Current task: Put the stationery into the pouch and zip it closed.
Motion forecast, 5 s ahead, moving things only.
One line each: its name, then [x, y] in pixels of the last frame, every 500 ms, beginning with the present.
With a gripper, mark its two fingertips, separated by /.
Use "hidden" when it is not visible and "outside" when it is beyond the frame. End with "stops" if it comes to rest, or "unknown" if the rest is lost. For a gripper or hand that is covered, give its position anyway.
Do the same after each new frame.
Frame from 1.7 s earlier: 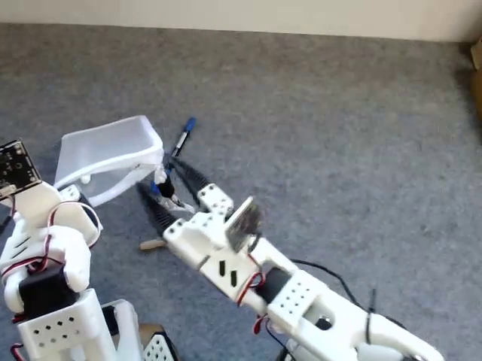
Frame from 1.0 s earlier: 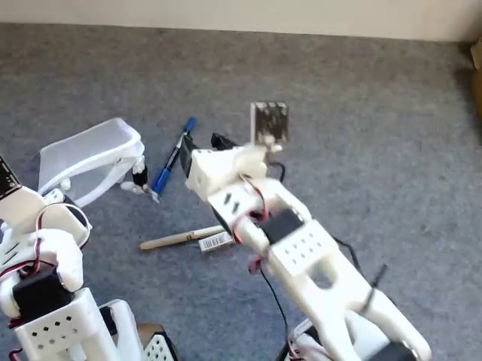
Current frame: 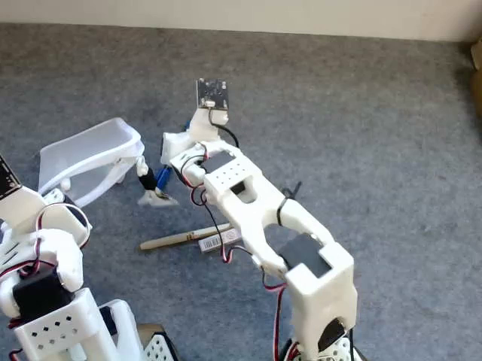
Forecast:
blue pen: [173, 158] [174, 156] [179, 156] [191, 172] [204, 191] [209, 194] [210, 190] [211, 186] [212, 189] [214, 200] [214, 215]
white eraser with barcode: [221, 240] [221, 240] [221, 240] [221, 240] [222, 248] [222, 254] stops
right gripper: [172, 148]/[197, 147] [172, 145]/[196, 146] [178, 146]/[193, 148] [188, 158]/[196, 159] [199, 173]/[206, 173] [203, 177]/[211, 176] [203, 173]/[211, 172] [203, 170]/[211, 168] [203, 172]/[211, 170] [204, 181]/[212, 178] [202, 196]/[210, 192]

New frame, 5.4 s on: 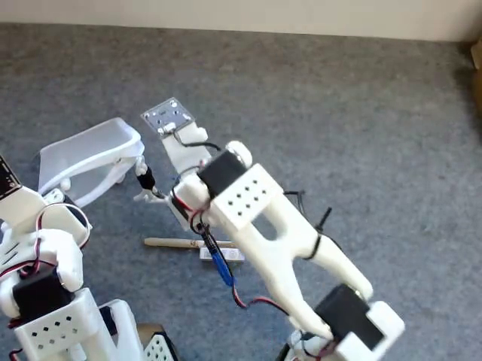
translucent zip pouch: [91, 162] [94, 161] [102, 160] [120, 162] stops
blue pen: [205, 234] [186, 222] [168, 211] [153, 205] [150, 187] [146, 169] [145, 160] [136, 181] [126, 192] [121, 186] [115, 180]
white pen: [66, 183] [70, 182] [78, 180] [101, 177] stops
left gripper: [54, 199]/[59, 196] [58, 197]/[63, 195] [64, 196]/[69, 193] [80, 193]/[85, 190] stops
right gripper: [189, 214]/[198, 209] [171, 203]/[181, 198] [155, 194]/[164, 189] [144, 194]/[155, 186] [146, 183]/[161, 174] [143, 167]/[158, 158] [142, 158]/[157, 150] [128, 180]/[139, 171] [122, 199]/[131, 186] [126, 204]/[137, 186] [130, 209]/[144, 186]

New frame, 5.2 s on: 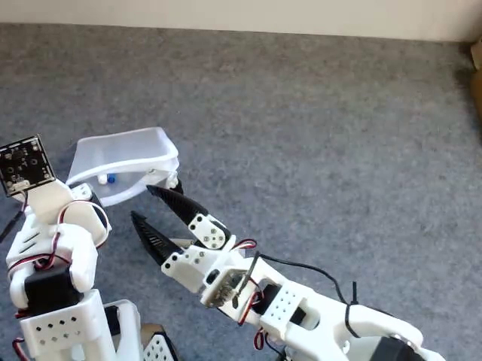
translucent zip pouch: [122, 165] [108, 167] [94, 168] [88, 168] stops
blue pen: [113, 178] [99, 178] [87, 179] [82, 180] stops
white pen: [102, 178] [88, 180] [76, 182] [71, 183] stops
left gripper: [80, 193]/[85, 190] [69, 196]/[74, 194] [56, 199]/[62, 197] [51, 200]/[56, 198] stops
right gripper: [132, 211]/[147, 186] [146, 226]/[161, 198] [151, 239]/[164, 214] [157, 253]/[170, 227] [169, 259]/[182, 232] [173, 256]/[185, 232] [182, 256]/[189, 236] [188, 254]/[192, 244] [191, 257]/[195, 248] [194, 260]/[198, 252] [195, 260]/[198, 252]

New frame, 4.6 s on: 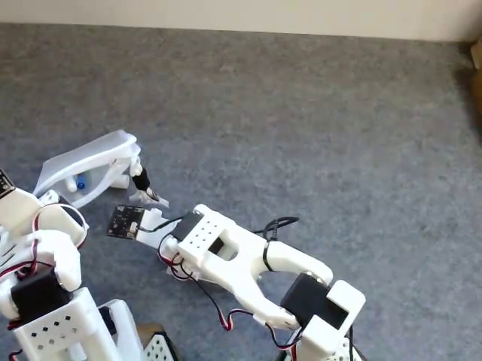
translucent zip pouch: [88, 168] [88, 168] [88, 168] [88, 168] [88, 168] [88, 168] [100, 167] [120, 165] [127, 165] stops
blue pen: [82, 180] [82, 180] [82, 180] [82, 180] [82, 180] [82, 180] [92, 179] [110, 178] [117, 178] stops
beige pen: hidden hidden hidden hidden [175, 215] [170, 212] [169, 215] [171, 213] [169, 207] [149, 182] [142, 181]
white pen: [71, 183] [71, 183] [71, 183] [71, 183] [71, 183] [71, 183] [81, 181] [101, 179] [108, 180] stops
left gripper: [51, 200]/[56, 198] [51, 200]/[56, 198] [51, 200]/[56, 198] [51, 200]/[56, 198] [51, 200]/[56, 198] [51, 200]/[56, 198] [62, 198]/[67, 196] [81, 195]/[86, 193] [87, 195]/[93, 193] stops
right gripper: [195, 260]/[198, 253] [193, 259]/[196, 251] [179, 256]/[183, 248] [163, 235]/[171, 227] [153, 207]/[165, 199] [153, 200]/[167, 192] [158, 207]/[173, 198] [163, 209]/[181, 198] [162, 204]/[179, 191] [141, 177]/[159, 168] [131, 178]/[145, 166]

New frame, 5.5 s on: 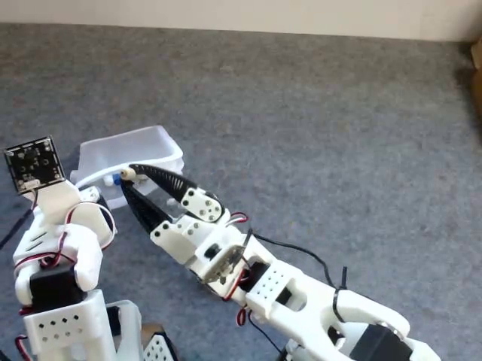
translucent zip pouch: [127, 165] [128, 166] [126, 167] [118, 167] [111, 167] stops
blue pen: [117, 178] [118, 180] [115, 180] [107, 181] [100, 182] stops
beige pen: [134, 179] [138, 189] [123, 180] [115, 180] [107, 181] stops
white pen: [108, 180] [108, 180] [106, 181] [98, 183] [90, 184] stops
left gripper: [87, 195]/[93, 193] [87, 195]/[93, 193] [85, 195]/[91, 193] [78, 197]/[83, 195] [72, 198]/[77, 196] stops
right gripper: [121, 179]/[130, 165] [120, 185]/[139, 159] [124, 199]/[141, 172] [127, 210]/[142, 183] [134, 214]/[147, 187] [154, 230]/[167, 200] [181, 259]/[194, 225] [195, 275]/[207, 242] [210, 289]/[221, 262] [212, 288]/[220, 265] [212, 286]/[219, 268]

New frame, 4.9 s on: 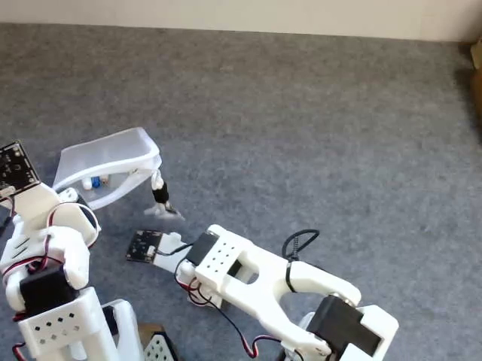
translucent zip pouch: [108, 167] [108, 167] [108, 167] [108, 167] [108, 167] [108, 167] [111, 166] [124, 164] stops
blue pen: [96, 180] [96, 180] [96, 180] [96, 180] [96, 180] [97, 180] [100, 180] [112, 178] stops
beige pen: [105, 178] [105, 178] [105, 178] [105, 178] [105, 178] [105, 178] [108, 178] [120, 175] stops
white eraser with barcode: hidden hidden hidden hidden hidden hidden [155, 238] [146, 221] [147, 192] [144, 170] [131, 178]
white pen: [87, 183] [87, 183] [87, 183] [87, 183] [87, 183] [87, 183] [90, 182] [103, 179] stops
left gripper: [69, 198]/[75, 196] [69, 198]/[75, 196] [69, 198]/[75, 196] [69, 198]/[75, 196] [69, 198]/[75, 196] [70, 198]/[75, 196] [74, 197]/[79, 195] [84, 193]/[90, 191] stops
right gripper: [213, 287]/[220, 269] [208, 283]/[215, 265] [204, 279]/[210, 262] [199, 275]/[206, 259] [179, 273]/[186, 257] [159, 266]/[167, 249] [141, 243]/[148, 223] [134, 227]/[145, 207] [131, 195]/[150, 179] [127, 171]/[150, 158] [119, 179]/[139, 165]

